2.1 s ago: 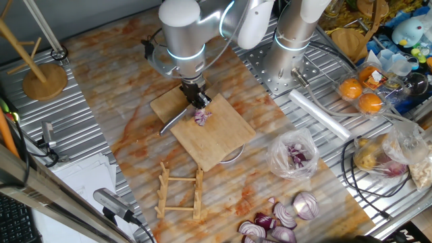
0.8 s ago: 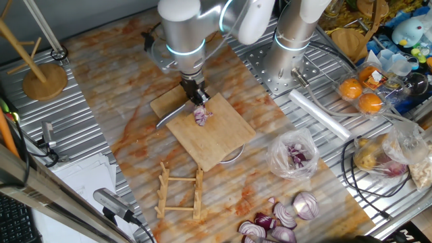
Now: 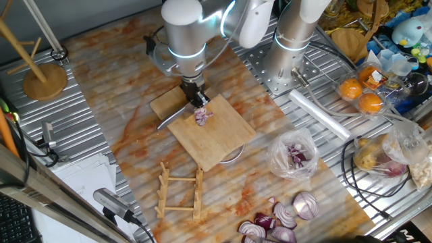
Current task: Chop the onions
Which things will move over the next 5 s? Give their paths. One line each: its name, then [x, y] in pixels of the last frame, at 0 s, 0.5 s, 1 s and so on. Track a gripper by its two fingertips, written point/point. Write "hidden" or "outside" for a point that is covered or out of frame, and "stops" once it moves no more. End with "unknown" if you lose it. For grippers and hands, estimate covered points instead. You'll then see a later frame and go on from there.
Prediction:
steel kitchen knife: [191, 105] [188, 103] [188, 100] [187, 100] [188, 103] [186, 103] [186, 100] [186, 99] [186, 100] [185, 99] [183, 94]
gripper: [196, 109]/[196, 109] [196, 108]/[196, 108] [196, 100]/[196, 100] [194, 101]/[194, 101] [194, 104]/[194, 104] [194, 105]/[194, 104] [195, 97]/[195, 97] [193, 100]/[193, 100] [193, 102]/[193, 102] [192, 101]/[192, 101] [192, 95]/[192, 95]

